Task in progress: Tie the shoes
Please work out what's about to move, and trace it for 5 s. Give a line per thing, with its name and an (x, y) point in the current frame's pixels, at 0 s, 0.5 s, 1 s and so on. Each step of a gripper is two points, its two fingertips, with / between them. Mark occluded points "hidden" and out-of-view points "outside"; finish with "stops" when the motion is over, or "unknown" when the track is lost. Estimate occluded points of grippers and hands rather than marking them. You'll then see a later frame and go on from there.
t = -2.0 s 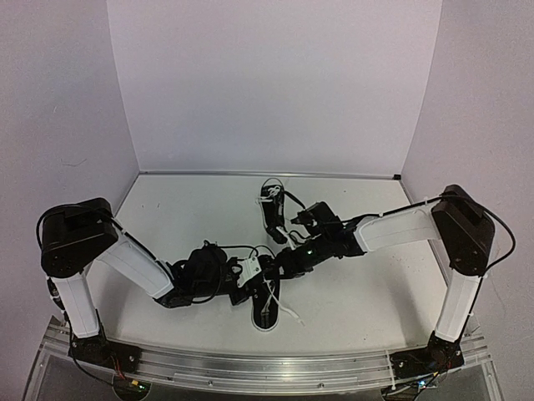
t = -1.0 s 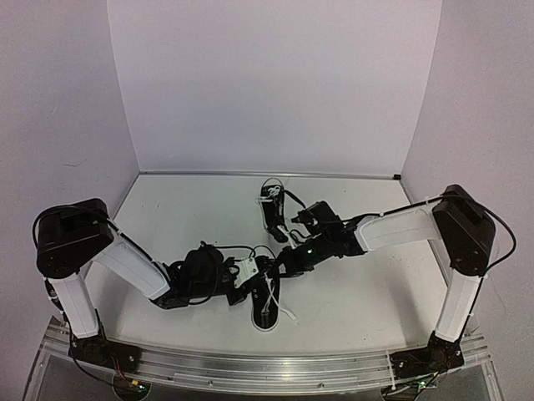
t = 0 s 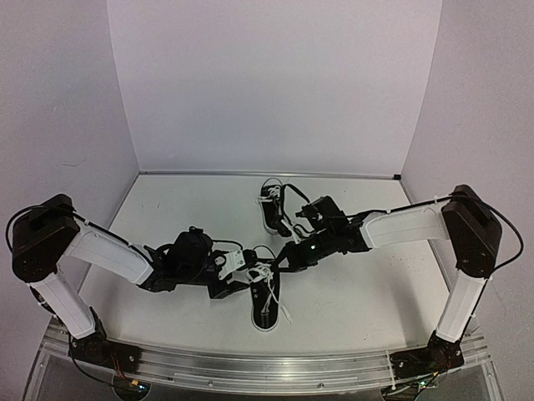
left gripper: (249, 286)/(249, 284) (251, 284)/(250, 282) (252, 282)/(251, 281) (253, 281)/(252, 279) (250, 280)/(249, 278) (248, 280)/(247, 278) (247, 279)/(246, 278) (244, 277)/(243, 276) (245, 274)/(245, 273) (250, 271)/(249, 269) (249, 264)/(248, 263)
right gripper: (272, 271)/(272, 268) (275, 271)/(275, 268) (279, 271)/(279, 269) (282, 272)/(282, 269) (293, 275)/(293, 272) (304, 276)/(304, 274) (307, 278)/(306, 275) (295, 273)/(295, 269) (289, 273)/(288, 268) stops

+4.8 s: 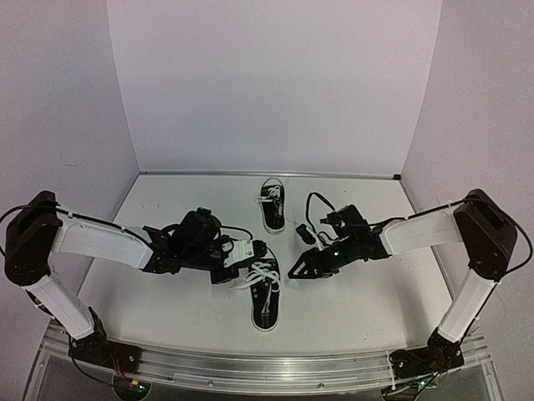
left gripper: (253, 268)/(252, 267) (242, 261)/(241, 259) (232, 264)/(231, 262) (231, 287)/(230, 285) (231, 303)/(229, 300) (230, 303)/(228, 300) (230, 295)/(229, 292) (235, 277)/(233, 275) (248, 278)/(247, 275) (254, 278)/(253, 275) (255, 277)/(253, 274)
right gripper: (289, 278)/(288, 274) (287, 276)/(286, 272) (284, 279)/(283, 275) (279, 279)/(278, 275) (274, 276)/(273, 272) (270, 272)/(269, 269) (272, 272)/(271, 270) (274, 270)/(274, 268) (280, 272)/(280, 270) (281, 279)/(280, 276) (285, 283)/(284, 280)

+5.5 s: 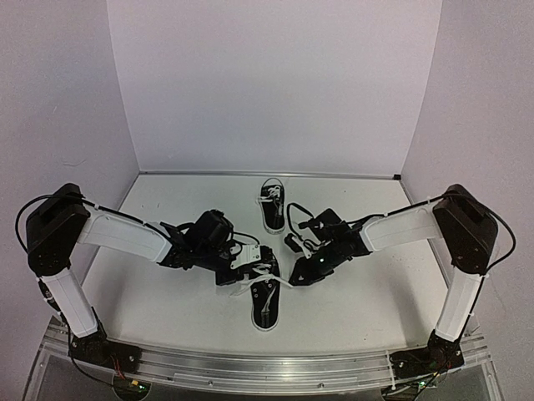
left gripper: (254, 277)/(253, 274) (250, 273)/(249, 271) (247, 270)/(246, 268) (245, 267)/(244, 265) (243, 267)/(241, 264) (245, 275)/(242, 271) (250, 279)/(247, 274) (256, 262)/(254, 258) (260, 254)/(257, 250) (239, 272)/(232, 263) (239, 294)/(233, 284)
right gripper: (291, 286)/(289, 282) (293, 284)/(291, 280) (294, 281)/(292, 277) (295, 278)/(293, 274) (294, 278)/(292, 274) (292, 277)/(290, 272) (289, 277)/(287, 273) (285, 286)/(283, 281) (278, 290)/(276, 284) (277, 285)/(275, 281) (280, 283)/(278, 279)

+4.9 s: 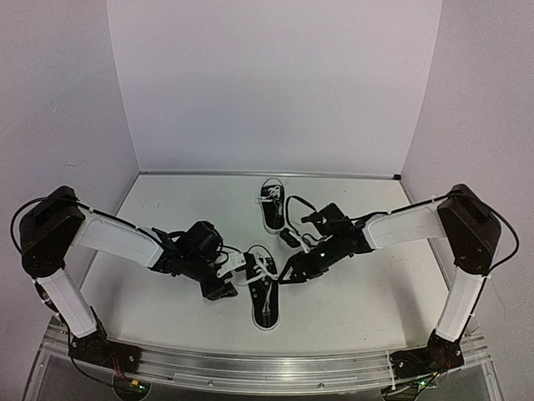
left gripper: (238, 294)/(232, 284) (243, 294)/(239, 286) (271, 289)/(265, 280) (285, 285)/(278, 277) (274, 286)/(269, 278) (263, 286)/(259, 280) (259, 280)/(257, 276) (258, 276)/(256, 273) (257, 273)/(256, 271) (254, 271)/(254, 268) (253, 270)/(252, 267)
right gripper: (279, 284)/(277, 281) (284, 277)/(283, 273) (287, 272)/(285, 268) (286, 272)/(285, 269) (284, 276)/(282, 273) (281, 281)/(279, 277) (277, 297)/(276, 292) (276, 298)/(275, 292) (277, 292)/(277, 288) (295, 272)/(294, 269) (298, 290)/(297, 286)

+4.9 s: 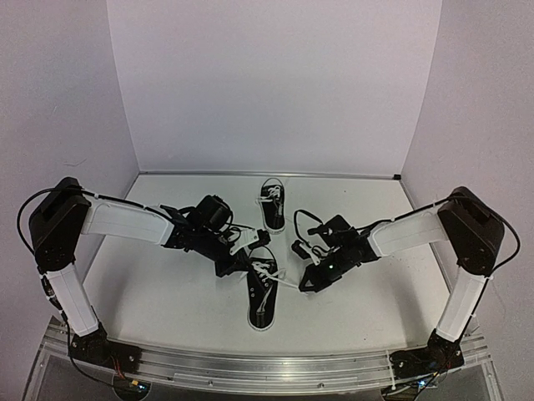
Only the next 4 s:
left gripper: (253, 270)/(252, 267) (252, 270)/(251, 267) (252, 270)/(251, 267) (251, 271)/(250, 268) (248, 272)/(247, 269) (244, 271)/(243, 269) (246, 274)/(245, 272) (248, 276)/(246, 272) (243, 278)/(240, 269)
right gripper: (300, 291)/(299, 287) (290, 285)/(289, 281) (280, 287)/(278, 283) (275, 287)/(273, 284) (279, 287)/(277, 283) (282, 287)/(281, 284) (279, 297)/(277, 294) (274, 305)/(272, 301) (271, 305)/(270, 302)

